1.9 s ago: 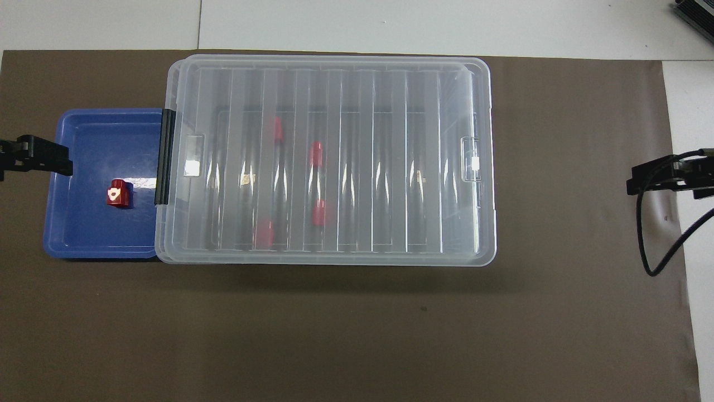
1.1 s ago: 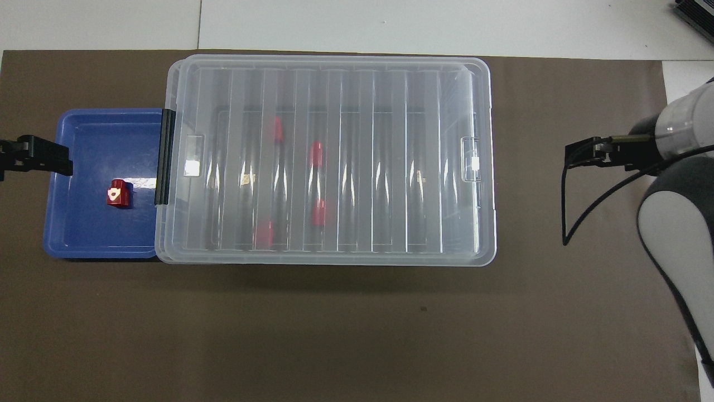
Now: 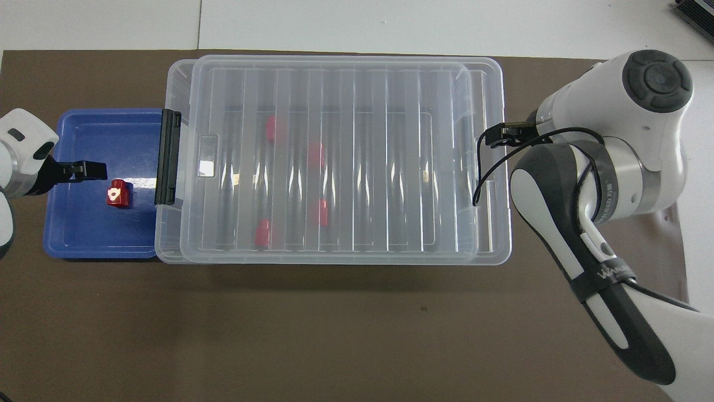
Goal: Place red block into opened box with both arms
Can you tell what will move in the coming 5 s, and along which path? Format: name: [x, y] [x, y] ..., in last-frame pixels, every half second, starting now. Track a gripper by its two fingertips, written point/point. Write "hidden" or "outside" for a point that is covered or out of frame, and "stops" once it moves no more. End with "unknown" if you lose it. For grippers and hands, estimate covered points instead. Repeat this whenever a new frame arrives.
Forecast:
red block: [118, 194] [118, 194] [118, 194] [117, 194] [101, 189] [91, 171] [161, 159] [219, 171] [253, 179] stops
clear ribbed plastic lid: [346, 160] [384, 160] [409, 160] [424, 161] [436, 161] stops
robot's left gripper: [100, 172]/[53, 177] [127, 184]/[85, 189] [133, 187]/[93, 192] [124, 189]/[108, 191] [109, 182]/[93, 184] [99, 161]/[80, 166] [169, 147]/[151, 154] [233, 158]/[218, 165] [259, 171]/[245, 176] [258, 174]/[243, 179] [259, 167]/[221, 181]
robot's right gripper: [540, 143]/[494, 142] [577, 141]/[530, 139] [604, 145]/[556, 143] [619, 150]/[570, 147] [637, 153]/[586, 151] [643, 146]/[589, 144] [684, 170]/[623, 164] [690, 191]/[628, 183] [684, 191]/[624, 184] [676, 192]/[617, 184] [675, 192]/[616, 184]

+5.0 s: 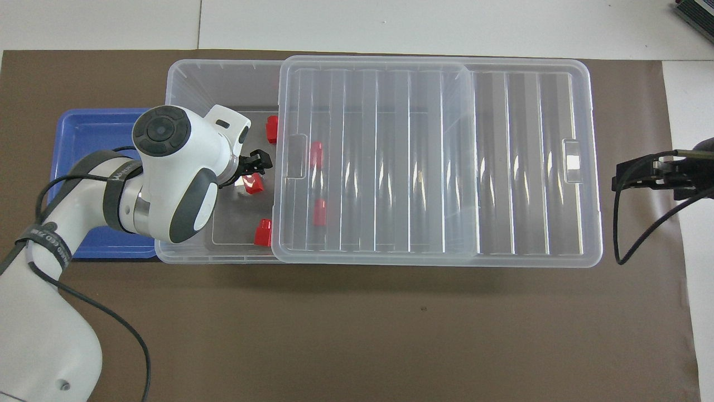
clear ribbed plastic lid: [436, 161] [436, 161] [436, 161] [436, 161] [431, 161] [389, 161] [355, 160] [332, 160] stops
robot's left gripper: [259, 167]/[221, 181] [215, 158]/[167, 177] [104, 166]/[45, 183] [80, 172]/[19, 188] stops
robot's right gripper: [675, 192]/[616, 184] [675, 192]/[618, 185] [659, 171]/[643, 171] [640, 150]/[639, 150] [592, 143]/[592, 143] [548, 141]/[547, 142] [513, 145]/[513, 145] [491, 148]/[491, 148] [489, 149]/[488, 149] [555, 141]/[523, 141] [666, 178]/[609, 171]

